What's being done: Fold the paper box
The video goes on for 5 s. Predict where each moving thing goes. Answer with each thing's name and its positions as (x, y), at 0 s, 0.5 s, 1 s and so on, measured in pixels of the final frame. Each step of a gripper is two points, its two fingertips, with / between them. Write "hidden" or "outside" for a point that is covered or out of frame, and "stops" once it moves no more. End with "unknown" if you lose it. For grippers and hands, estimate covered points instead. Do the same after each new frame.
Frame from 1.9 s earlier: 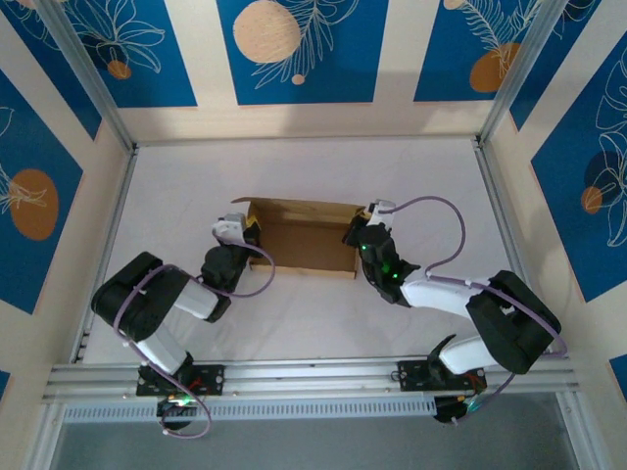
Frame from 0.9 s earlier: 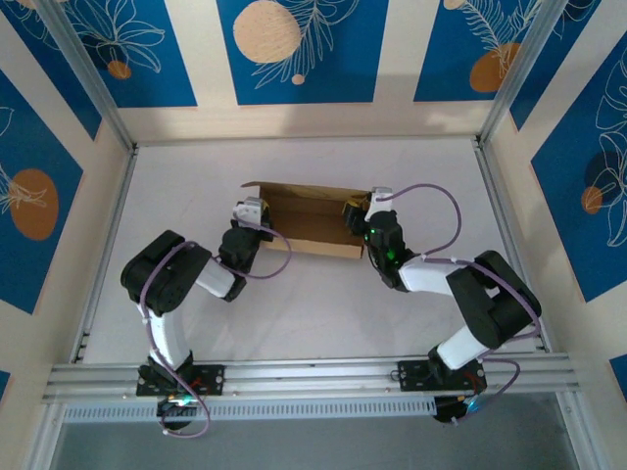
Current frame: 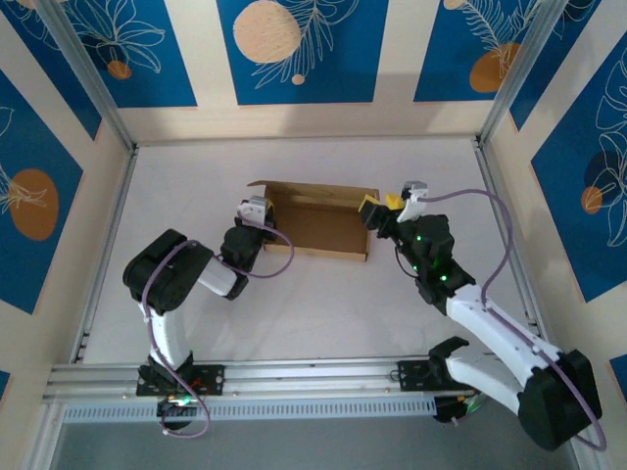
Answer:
brown cardboard box: (319, 220) (320, 220) (321, 220) (324, 219) (328, 214) (331, 210) (331, 209) (323, 249) (320, 252) stops
robot's left gripper: (269, 201)/(269, 201) (270, 201)/(270, 201) (271, 201)/(271, 201) (273, 201)/(273, 201) (276, 208)/(288, 212) (273, 225)/(285, 230) (248, 198)/(270, 201) (248, 228)/(279, 225) (239, 242)/(270, 236) (248, 271)/(265, 266) (254, 277)/(270, 271)
robot's right gripper: (367, 197)/(387, 195) (361, 162)/(379, 175) (341, 187)/(350, 210) (340, 187)/(344, 203) (350, 195)/(350, 197) (356, 197)/(357, 199) (357, 219)/(358, 220) (353, 267)/(355, 271) (344, 258)/(365, 278) (350, 242)/(365, 244) (354, 248)/(355, 248)

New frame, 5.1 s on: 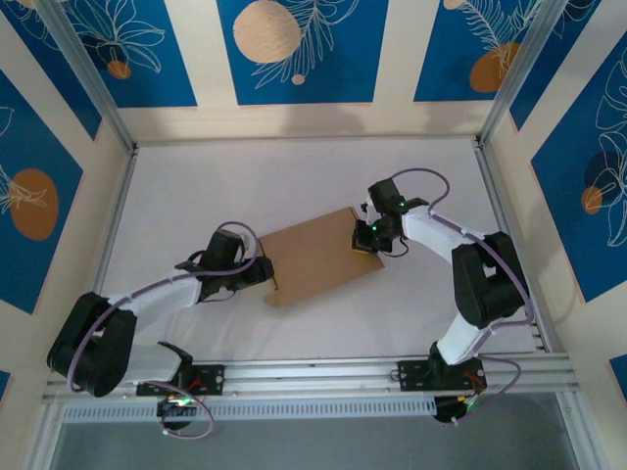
brown cardboard box: (318, 256) (315, 252) (311, 254) (302, 256) (298, 255) (294, 249) (288, 242) (283, 235) (289, 243) (298, 255) (301, 258)
robot's left gripper: (254, 277)/(271, 270) (248, 264)/(264, 259) (246, 259)/(260, 256) (244, 255)/(248, 254) (243, 253)/(243, 253) (240, 248)/(240, 248) (236, 249)/(237, 249) (233, 248)/(233, 248) (245, 251)/(245, 251) (248, 251)/(248, 251) (240, 251)/(251, 249)
robot's right gripper: (354, 249)/(354, 249) (341, 250)/(347, 252) (362, 224)/(381, 233) (351, 232)/(370, 246) (343, 242)/(361, 259) (328, 240)/(341, 259) (330, 223)/(337, 239) (320, 216)/(327, 229) (341, 225)/(357, 240) (344, 244)/(364, 261) (338, 248)/(358, 264)

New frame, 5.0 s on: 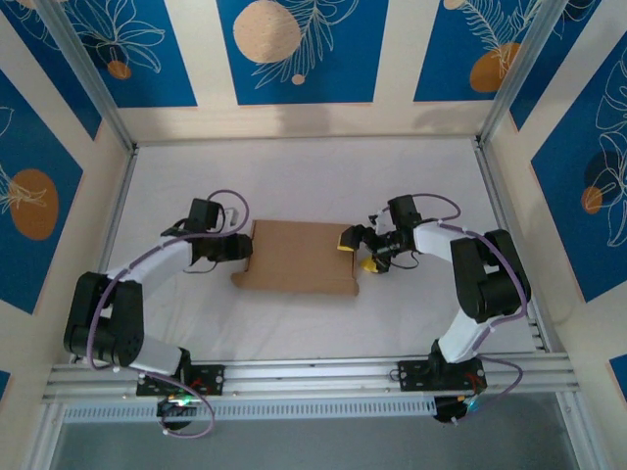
brown cardboard box: (301, 258) (302, 258) (299, 258) (297, 258) (296, 258) (296, 254) (297, 247) (310, 244) (311, 249) (308, 247) (305, 241)
robot's left gripper: (240, 251)/(251, 249) (246, 245)/(258, 245) (251, 242)/(252, 242) (250, 240)/(250, 240) (250, 239)/(250, 239) (249, 239)/(249, 238) (245, 241)/(252, 239) (228, 210)/(262, 225) (292, 251)/(303, 290) (306, 244)/(309, 270) (303, 244)/(305, 257)
robot's right gripper: (338, 248)/(358, 264) (338, 248)/(358, 264) (340, 244)/(358, 262) (339, 247)/(358, 266) (337, 252)/(359, 269) (323, 244)/(342, 263) (329, 234)/(338, 247) (344, 233)/(352, 246) (346, 238)/(352, 252) (347, 235)/(351, 251) (348, 230)/(351, 248)

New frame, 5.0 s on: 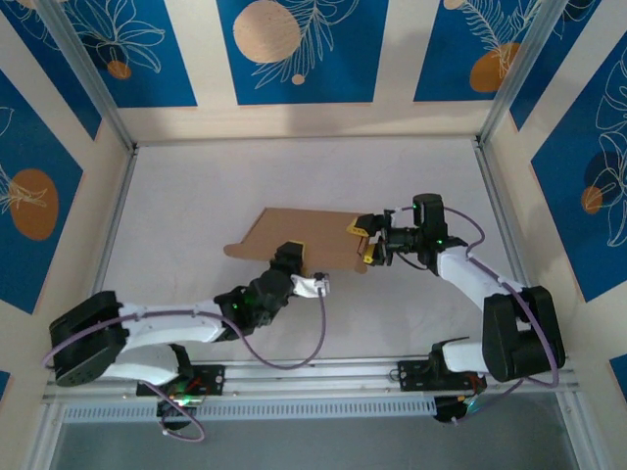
brown cardboard box: (305, 241) (301, 248) (299, 276) (302, 283) (302, 282) (302, 282) (302, 282) (302, 279) (309, 270) (321, 261) (328, 257)
robot's left gripper: (302, 244)/(305, 257) (300, 240)/(301, 259) (299, 268)/(297, 286) (305, 270)/(304, 288) (305, 272)/(304, 290) (305, 272)/(304, 289) (304, 272)/(303, 289) (304, 270)/(304, 287) (308, 263)/(309, 280) (298, 203)/(311, 234) (260, 197)/(275, 220)
robot's right gripper: (348, 230)/(351, 248) (358, 225)/(371, 251) (379, 246)/(392, 253) (370, 265)/(379, 260) (369, 269)/(380, 261) (366, 270)/(375, 264) (368, 266)/(369, 265) (364, 259)/(364, 259) (369, 253)/(370, 253) (389, 241)/(390, 242) (391, 236)/(391, 236)

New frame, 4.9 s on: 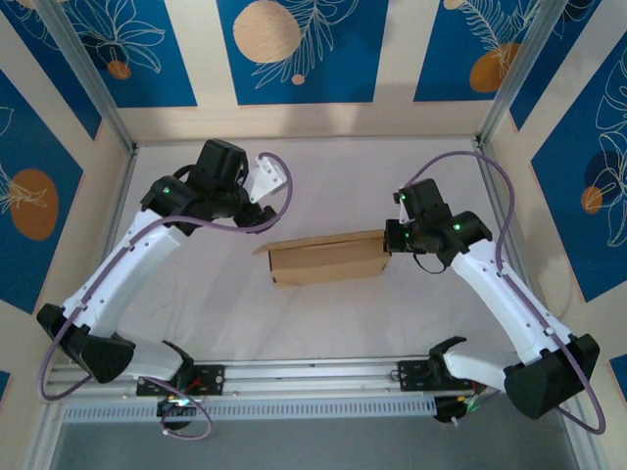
brown cardboard box: (328, 258) (328, 256) (328, 256) (329, 257) (328, 253) (331, 251) stops
robot's left gripper: (258, 190)/(274, 213) (250, 236)/(260, 259) (258, 247)/(263, 266) (265, 254)/(265, 254) (266, 243)/(267, 244) (269, 240)/(271, 241) (267, 245)/(271, 249) (271, 246)/(271, 246) (275, 239)/(275, 239) stops

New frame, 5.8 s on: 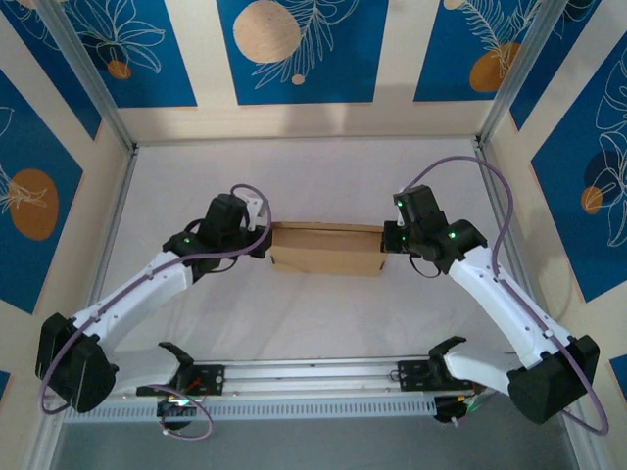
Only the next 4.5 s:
robot's left gripper: (271, 236)/(271, 236) (271, 237)/(271, 237) (261, 236)/(271, 239) (262, 221)/(280, 221) (268, 225)/(277, 224) (266, 229)/(274, 227) stops
robot's right gripper: (389, 236)/(390, 236) (389, 239)/(389, 239) (390, 241)/(391, 241) (390, 241)/(391, 241) (390, 242)/(391, 242) (383, 254)/(400, 255) (366, 258)/(385, 258) (383, 247)/(397, 256) (383, 251)/(393, 257) (383, 252)/(392, 256)

